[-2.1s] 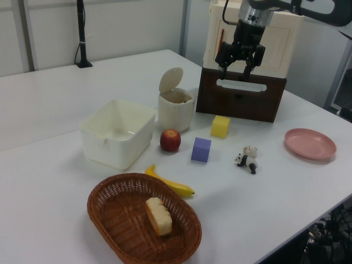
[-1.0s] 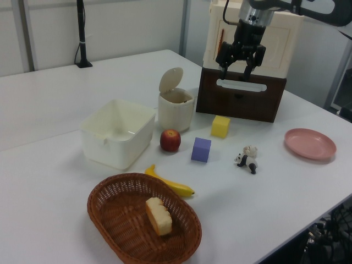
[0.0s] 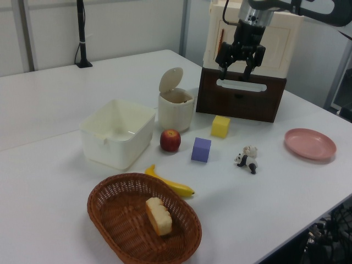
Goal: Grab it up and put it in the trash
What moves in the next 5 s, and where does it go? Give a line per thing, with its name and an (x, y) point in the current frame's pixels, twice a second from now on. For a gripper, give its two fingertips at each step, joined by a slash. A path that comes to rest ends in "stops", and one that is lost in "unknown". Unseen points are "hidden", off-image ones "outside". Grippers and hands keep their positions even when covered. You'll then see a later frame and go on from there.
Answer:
gripper: (244, 79)/(222, 79) (244, 79)/(222, 79) (237, 89)/(215, 90) (245, 94)/(222, 95) (264, 120)/(239, 120) (265, 133)/(242, 132) (264, 138)/(240, 138) (263, 142)/(240, 143) (262, 147)/(239, 148) (260, 150)/(238, 152) (250, 153)/(246, 153)

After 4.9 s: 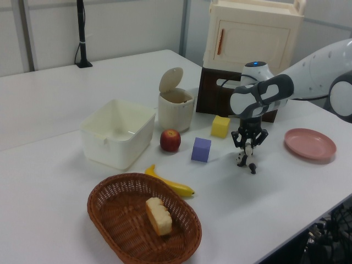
crumpled white paper ball: (249, 150) (243, 136) (228, 105) (206, 91) (191, 88) (185, 93) hidden hidden hidden hidden hidden
gripper: (251, 153)/(245, 153) (246, 141)/(241, 141) (228, 105)/(223, 104) (204, 89)/(200, 88) (190, 89)/(186, 88) (184, 92)/(179, 91) (185, 95)/(177, 93) (192, 94)/(172, 91) (197, 83)/(176, 79) (219, 88)/(197, 91) (233, 92)/(212, 99)

